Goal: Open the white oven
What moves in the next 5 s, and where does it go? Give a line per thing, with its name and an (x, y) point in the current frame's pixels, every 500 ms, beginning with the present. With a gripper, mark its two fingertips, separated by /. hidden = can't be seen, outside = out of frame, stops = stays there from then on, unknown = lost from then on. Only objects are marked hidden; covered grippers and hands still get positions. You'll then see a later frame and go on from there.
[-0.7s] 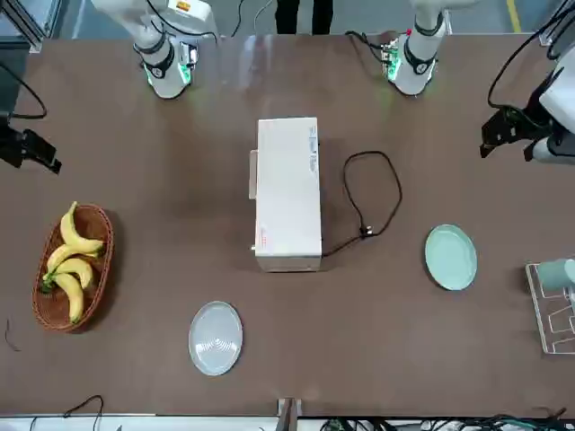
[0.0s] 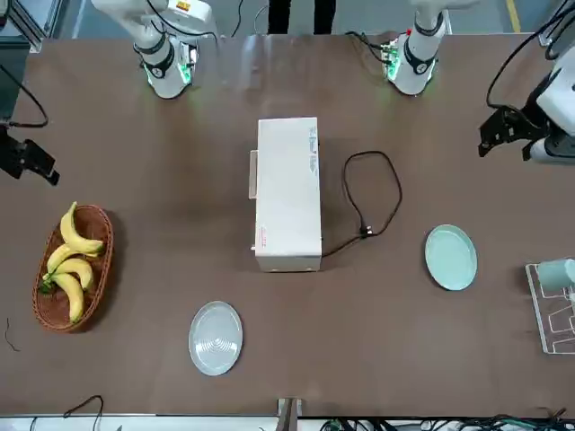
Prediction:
white oven's glass door: (255, 182) (255, 182) (255, 182) (255, 182) (255, 182) (255, 182) (254, 182) (250, 183) (246, 184) (239, 196) (238, 201)
left gripper: (56, 185)/(59, 175) (127, 191)/(129, 182) (195, 193)/(195, 184) (240, 179)/(240, 171) (247, 178)/(247, 171) (252, 179)/(252, 171) (251, 178)/(251, 173) (244, 181)/(244, 176) (236, 184)/(236, 179) (193, 207)/(193, 201) (144, 227)/(144, 220)
right gripper: (482, 157)/(479, 147) (419, 167)/(416, 158) (359, 173)/(356, 165) (314, 173)/(312, 165) (295, 183)/(292, 176) (291, 186)/(288, 179) (290, 186)/(287, 179) (290, 186)/(287, 179) (290, 186)/(287, 179) (299, 192)/(295, 185) (314, 201)/(307, 195)

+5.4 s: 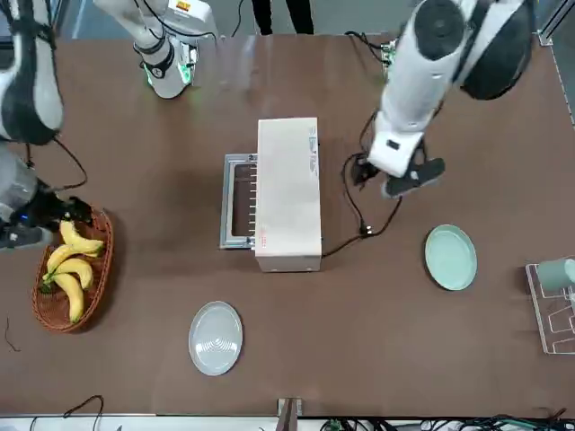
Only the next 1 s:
left gripper: (90, 225)/(92, 218) (50, 189)/(54, 179) (49, 178)/(53, 169)
right gripper: (359, 190)/(354, 183) (433, 177)/(429, 168) (465, 155)/(463, 146)

